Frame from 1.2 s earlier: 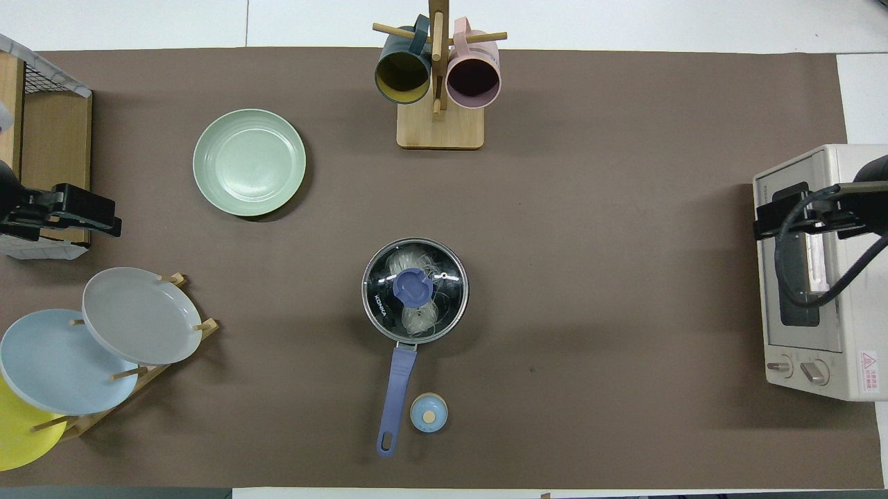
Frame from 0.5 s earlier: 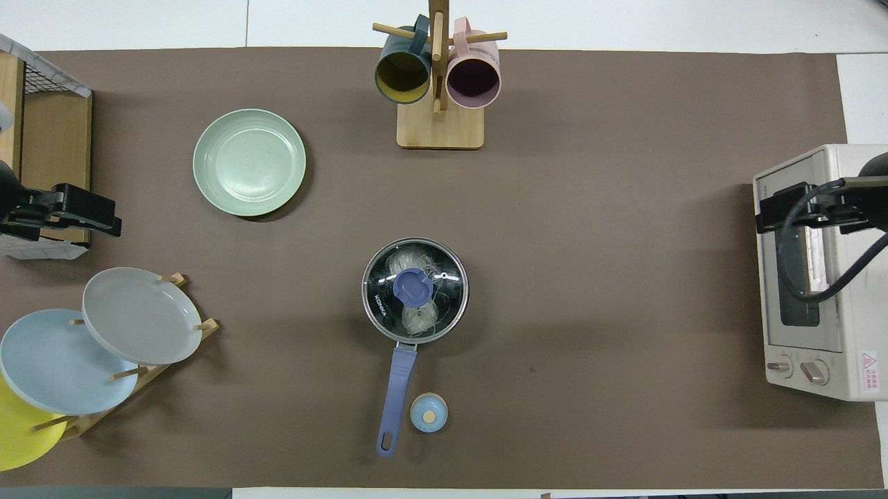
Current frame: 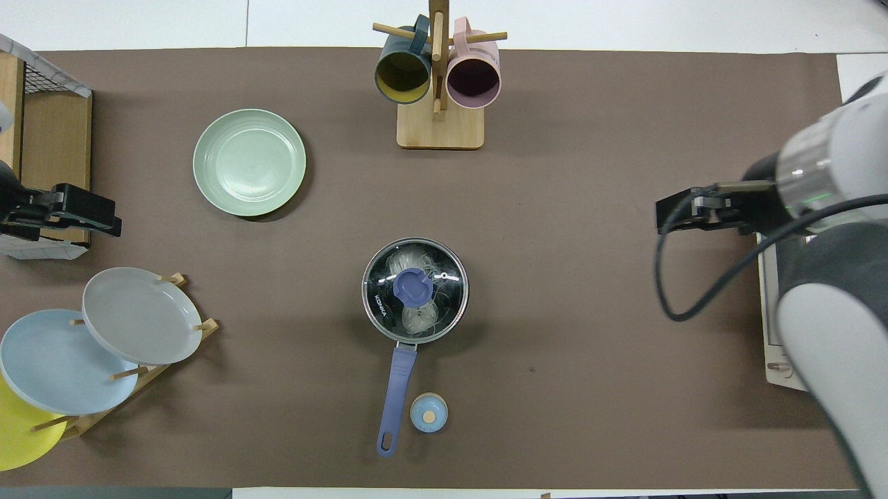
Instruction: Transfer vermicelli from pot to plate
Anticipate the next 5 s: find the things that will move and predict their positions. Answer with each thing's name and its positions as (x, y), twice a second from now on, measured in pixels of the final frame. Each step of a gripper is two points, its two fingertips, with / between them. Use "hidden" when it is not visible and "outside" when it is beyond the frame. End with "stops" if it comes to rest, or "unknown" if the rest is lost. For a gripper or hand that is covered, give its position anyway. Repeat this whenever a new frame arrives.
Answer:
glass lid with blue knob: (415, 290) (415, 290) (415, 290) hidden (415, 290) (415, 290) (415, 290) hidden (570, 224) (613, 238) (626, 253)
robot's left gripper: (111, 226)/(34, 231) (111, 226)/(34, 231) (110, 227)/(33, 231) (108, 226)/(31, 232) (107, 226)/(30, 232) (107, 226)/(29, 232) (106, 225)/(29, 231) (183, 228)/(108, 231) (378, 277)/(317, 282) (433, 297)/(381, 300) (442, 300)/(393, 302)
robot's right gripper: (738, 223)/(663, 223) (535, 250)/(469, 241) (445, 278)/(387, 269) (446, 290)/(391, 282) (444, 296)/(393, 290) (435, 295)/(397, 290) (440, 280)/(400, 276) (509, 237)/(468, 238) (654, 206)/(614, 212) (652, 238)/(617, 243) (650, 254)/(615, 259)

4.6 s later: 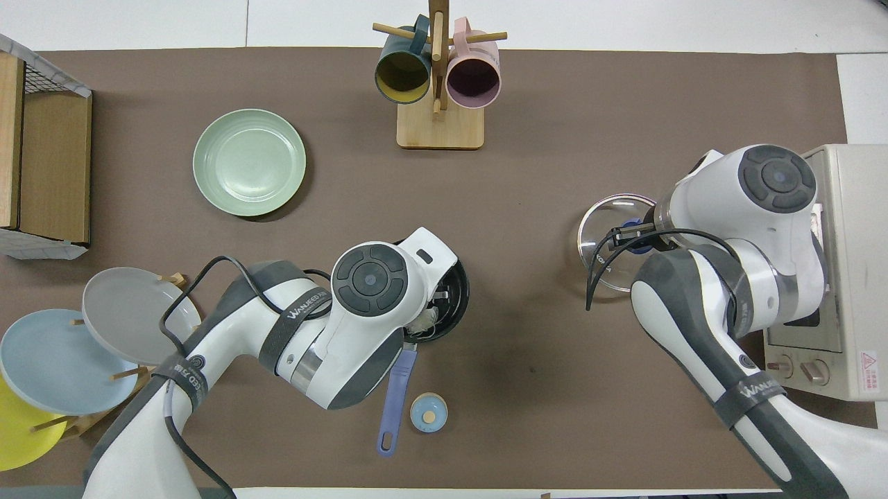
white vermicelli bundle: hidden hidden hidden hidden (219, 159) (231, 159) (244, 157) stops
robot's left gripper: (435, 295)/(383, 298) (441, 300)/(395, 302) (423, 298)/(410, 299) (368, 262)/(354, 263) (218, 178)/(205, 181) (238, 162)/(227, 163) (248, 163)/(236, 163) (210, 154)/(157, 153) (109, 180)/(37, 182) (103, 222)/(30, 229) (101, 232)/(21, 238)
robot's right gripper: (650, 240)/(615, 245) (654, 255)/(618, 261) (682, 238)/(628, 247) (793, 220)/(718, 226) (834, 223)/(756, 225) (841, 242)/(762, 243) (851, 239)/(771, 239) (851, 238)/(771, 238) (855, 237)/(775, 236) (872, 237)/(792, 232) (871, 235)/(791, 231)

